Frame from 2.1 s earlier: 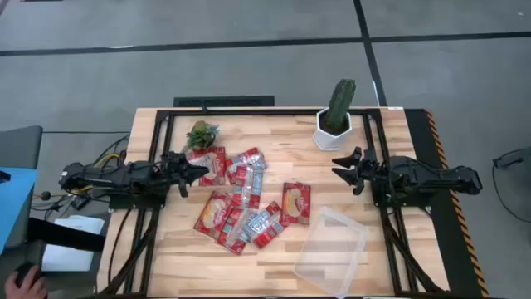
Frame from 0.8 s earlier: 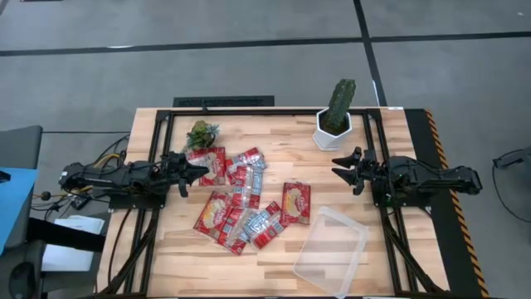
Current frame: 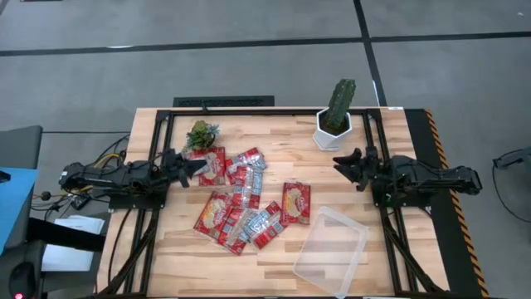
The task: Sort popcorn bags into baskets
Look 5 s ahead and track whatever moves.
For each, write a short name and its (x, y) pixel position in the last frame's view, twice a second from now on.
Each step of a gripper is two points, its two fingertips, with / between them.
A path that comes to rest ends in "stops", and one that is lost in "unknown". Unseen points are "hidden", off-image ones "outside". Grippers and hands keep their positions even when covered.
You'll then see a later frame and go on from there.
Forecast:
robot's left gripper: (206, 161)/(206, 162) (202, 153)/(202, 154) (195, 143)/(192, 145) (193, 137)/(191, 140) (212, 146)/(217, 150) (228, 165)/(235, 169) (237, 171)/(244, 174) (239, 171)/(246, 175) (240, 172)/(246, 175) (250, 167)/(246, 168) (243, 167)/(238, 168)
robot's right gripper: (334, 165)/(333, 158) (338, 154)/(336, 151) (341, 150)/(338, 147) (352, 134)/(351, 129) (320, 145)/(327, 137) (305, 174)/(315, 167) (310, 182)/(320, 174) (311, 182)/(321, 174) (304, 180)/(314, 172) (298, 187)/(310, 181) (298, 196)/(312, 193)

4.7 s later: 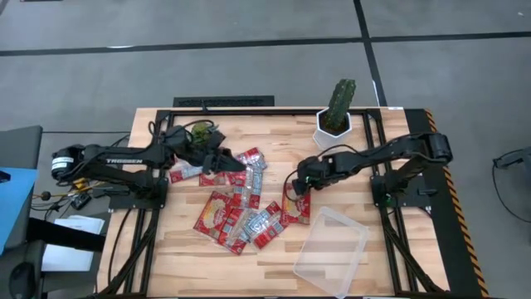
red popcorn bag: (296, 203) (297, 203) (290, 196) (306, 218) (324, 248) (329, 266) (326, 269) stops
robot's left gripper: (245, 167)/(239, 168) (243, 168)/(239, 170) (244, 168)/(240, 170) (243, 170)/(239, 171) (243, 169)/(240, 170) (243, 169)/(240, 170) (243, 170)/(239, 172) (237, 172)/(229, 174) (216, 156)/(199, 160) (173, 124)/(173, 131) (182, 142)/(185, 145)
robot's right gripper: (298, 190)/(311, 186) (298, 198)/(309, 195) (292, 186)/(293, 186) (300, 195)/(300, 195) (325, 239)/(326, 238) (322, 255)/(322, 253) (318, 260)/(321, 247) (297, 191)/(306, 177) (259, 176)/(271, 168) (252, 182)/(265, 177) (249, 187)/(260, 184)

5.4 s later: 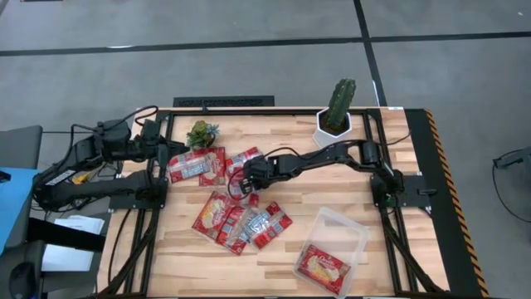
red and blue popcorn bag: (243, 187) (261, 184) (288, 202) (315, 220) (336, 235) stops
red and blue popcorn bag: (267, 225) (267, 225) (267, 225) (267, 225) (267, 225) (267, 225) (267, 225) (269, 226) (273, 228) (269, 218) (290, 228)
robot's right gripper: (253, 184)/(253, 184) (271, 178)/(271, 178) (330, 211)/(330, 211) (339, 228)/(339, 226) (342, 232)/(343, 224) (297, 213)/(298, 197) (267, 215)/(263, 201) (262, 227)/(256, 213) (271, 224)/(268, 218) (262, 212)/(262, 212) (266, 196)/(266, 196)

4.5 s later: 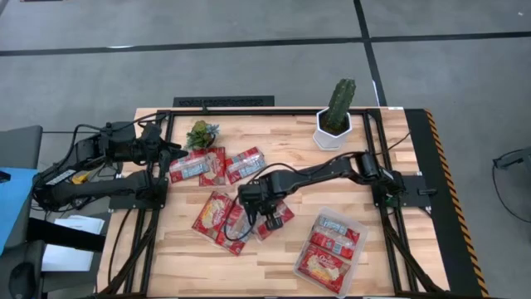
red and blue popcorn bag: (269, 218) (290, 228) (311, 237) (328, 257) (328, 266) stops
red and blue popcorn bag: (246, 164) (246, 164) (246, 164) (246, 164) (246, 164) (246, 164) (246, 165) (245, 165) (244, 164) (264, 158) (306, 179)
robot's right gripper: (262, 212)/(262, 212) (266, 196)/(266, 196) (309, 215)/(309, 215) (330, 248)/(331, 248) (326, 255)/(330, 252) (294, 221)/(300, 211) (259, 158)/(266, 150) (255, 163)/(263, 158) (259, 165)/(259, 165) (272, 158)/(272, 158) (315, 180)/(315, 180)

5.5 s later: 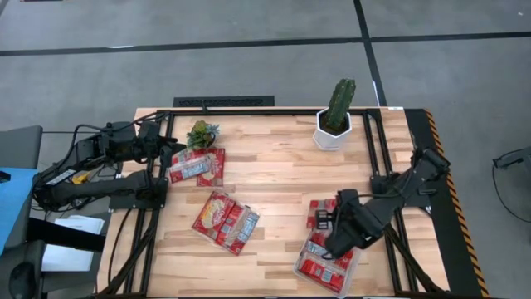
red and blue popcorn bag: (330, 215) (334, 233) (331, 231) (332, 233) stops
robot's right gripper: (337, 214)/(337, 214) (352, 231)/(352, 231) (353, 230)/(358, 230) (324, 221)/(331, 215) (335, 209)/(337, 203) (342, 222)/(345, 217) (343, 217)/(346, 213) (347, 221)/(349, 216) (334, 235)/(336, 229) (314, 232)/(316, 229) (312, 238)/(313, 235)

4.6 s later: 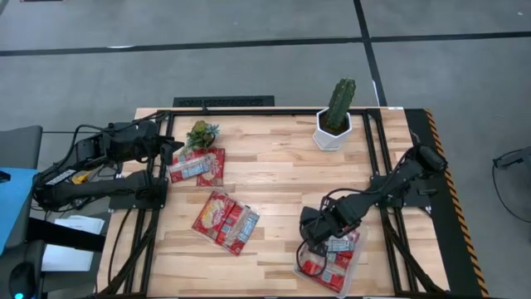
red and blue popcorn bag: (188, 165) (188, 165) (188, 165) (188, 165) (188, 165) (188, 165) (188, 165) (189, 165) (195, 166) (220, 174) (230, 178)
red popcorn bag: (211, 167) (211, 167) (211, 167) (211, 167) (211, 167) (211, 167) (211, 167) (211, 167) (217, 168) (242, 178) (252, 183)
robot's left gripper: (176, 138)/(184, 143) (176, 137)/(184, 143) (176, 137)/(184, 143) (176, 137)/(184, 143) (176, 137)/(184, 143) (177, 139)/(184, 144) (182, 156)/(191, 162) (189, 165)/(199, 168) (202, 166)/(210, 169) (230, 180)/(236, 183) (235, 182)/(240, 185)
robot's right gripper: (314, 232)/(315, 228) (312, 238)/(313, 236) (314, 231)/(314, 231) (308, 237)/(308, 236) (313, 237)/(314, 236) (314, 224)/(315, 222) (289, 198)/(291, 195) (288, 196)/(291, 192) (287, 194)/(290, 190) (277, 184)/(280, 181) (270, 176)/(279, 174)

